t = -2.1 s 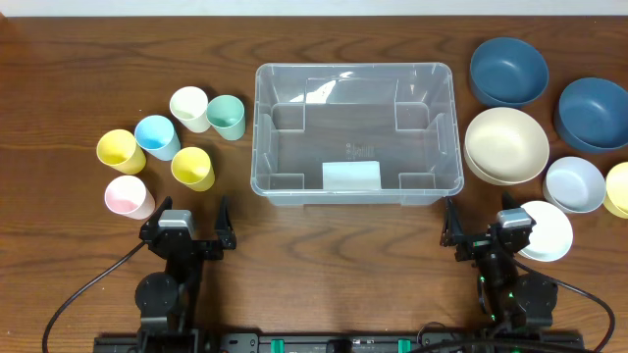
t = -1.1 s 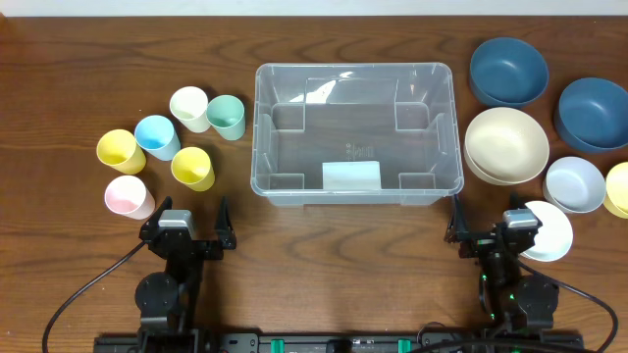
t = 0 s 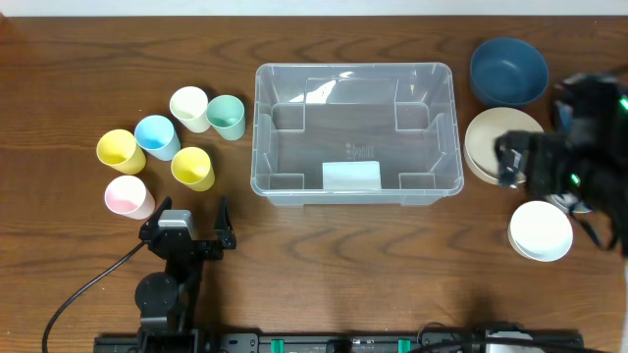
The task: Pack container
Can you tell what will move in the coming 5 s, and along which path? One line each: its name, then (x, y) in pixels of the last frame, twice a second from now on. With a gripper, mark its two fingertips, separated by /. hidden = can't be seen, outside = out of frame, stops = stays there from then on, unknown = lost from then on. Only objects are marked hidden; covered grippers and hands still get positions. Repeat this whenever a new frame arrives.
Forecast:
large cream bowl: (506, 146) (506, 146) (506, 146) (506, 146) (506, 146) (504, 147) (500, 149) (518, 138) (488, 102) (423, 73) (392, 100)
robot's right gripper: (484, 130)/(551, 131) (494, 120)/(555, 137) (550, 131)/(598, 162) (527, 160)/(557, 181) (520, 168)/(537, 181) (518, 182)/(525, 187) (519, 179)/(519, 179) (560, 168)/(560, 168) (568, 112)/(568, 112) (448, 79)/(448, 79) (425, 105)/(425, 105)

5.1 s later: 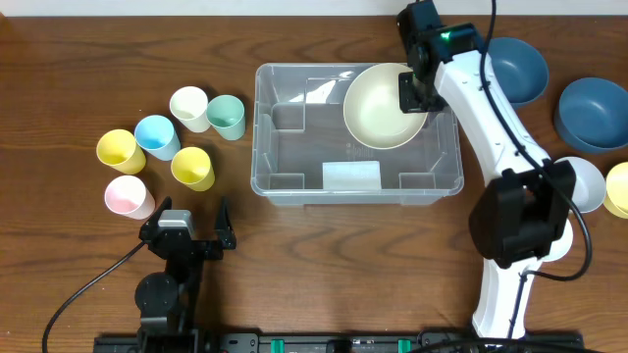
large cream bowl: (386, 106) (388, 107) (388, 115) (385, 121) stops
large dark blue bowl: (508, 73) (508, 73) (508, 73) (508, 73) (508, 73) (508, 73) (508, 73) (500, 79) (510, 66) (536, 38) (433, 55)
robot's right gripper: (424, 106)/(424, 106) (428, 104)/(428, 104) (427, 104)/(431, 104) (419, 101)/(436, 100) (503, 64)/(527, 74) (502, 94)/(518, 105) (501, 96)/(513, 110) (511, 114)/(515, 120) (515, 122)/(515, 122) (561, 69)/(561, 69) (454, 67)/(454, 67)

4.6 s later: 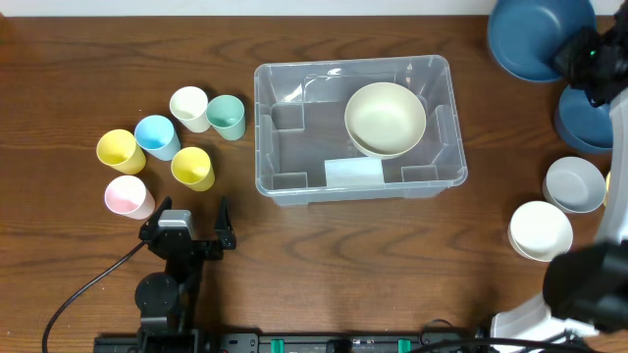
large dark blue bowl: (542, 32) (406, 61) (395, 91) (386, 115) stops
small white bowl: (541, 231) (541, 231) hidden hidden hidden hidden (541, 231) (541, 231) (541, 231) (539, 232) (532, 245)
small light grey bowl: (574, 184) (574, 184) (574, 184) (574, 184) (574, 184) (574, 184) (574, 184) (574, 184) (574, 184) (572, 189) (567, 201)
robot's right gripper: (561, 54)/(561, 54) (438, 75)/(438, 75) (423, 109)/(423, 109) (421, 123)/(427, 124) (412, 111)/(426, 112) (452, 80)/(467, 83) (567, 94)/(586, 99) (578, 115)/(601, 121) (562, 114)/(586, 121) (553, 129)/(564, 132) (564, 124)/(564, 124)

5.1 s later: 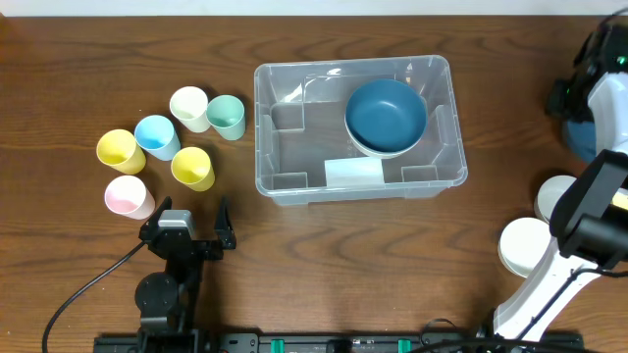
large dark blue bowl: (601, 124) (498, 93) (425, 87) (402, 107) (392, 110) (388, 112) (388, 112) (388, 112) (388, 112) (390, 111) (395, 111)
robot's right gripper: (568, 110)/(568, 110) (474, 53)/(474, 53) (363, 103)/(363, 103) (356, 125)/(357, 125) (343, 126)/(343, 126) (338, 135)/(353, 128) (342, 133)/(351, 128) (341, 123)/(349, 119) (321, 127)/(327, 123) (322, 140)/(327, 137) (338, 132)/(343, 129)

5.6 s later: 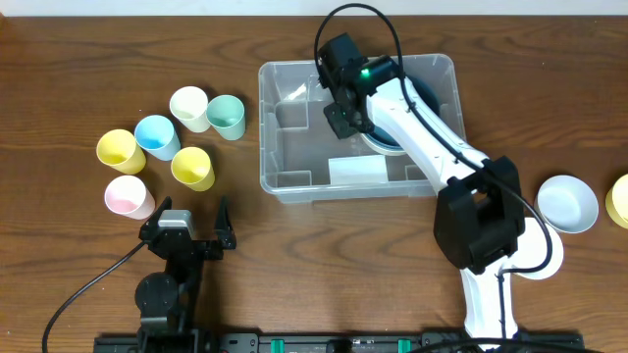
clear plastic container: (364, 126) (371, 124) (379, 122) stops
large cream bowl: (396, 118) (404, 115) (412, 113) stops
large dark blue bowl: (397, 114) (405, 111) (413, 109) stops
large dark blue bowl: (400, 110) (407, 107) (414, 105) stops
small white bowl: (531, 248) (531, 248) (531, 248) (531, 248) (531, 248) (531, 248) (531, 248) (531, 248) (530, 256) (530, 261) (557, 228)
robot's right gripper: (348, 126)/(353, 123) (352, 121)/(358, 118) (361, 117)/(367, 114) (367, 87)/(390, 80) (476, 105)/(502, 107) (526, 140)/(548, 149) (523, 193)/(546, 206) (497, 235)/(516, 248) (500, 242)/(503, 244) (506, 244)/(506, 244) (535, 201)/(535, 201)

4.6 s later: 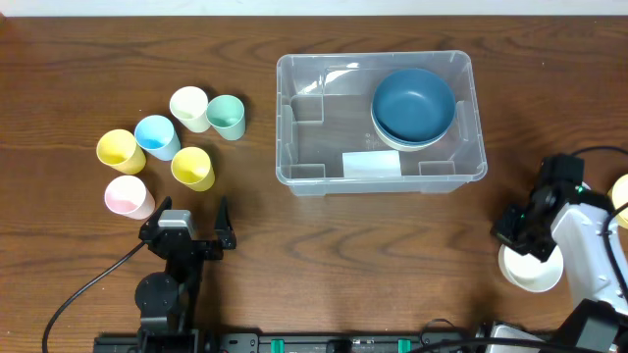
small white bowl: (531, 261) (566, 216) (499, 136) (424, 111) (353, 117) (336, 114) stops
robot's right gripper: (509, 241)/(509, 241) (543, 188)/(543, 188) (474, 114)/(474, 114) (351, 117)/(351, 117) (317, 131)/(317, 131) (311, 130)/(311, 130) (313, 130)/(315, 129) (312, 127)/(319, 123) (323, 98)/(336, 92) (500, 114)/(529, 124) (526, 173)/(548, 187)

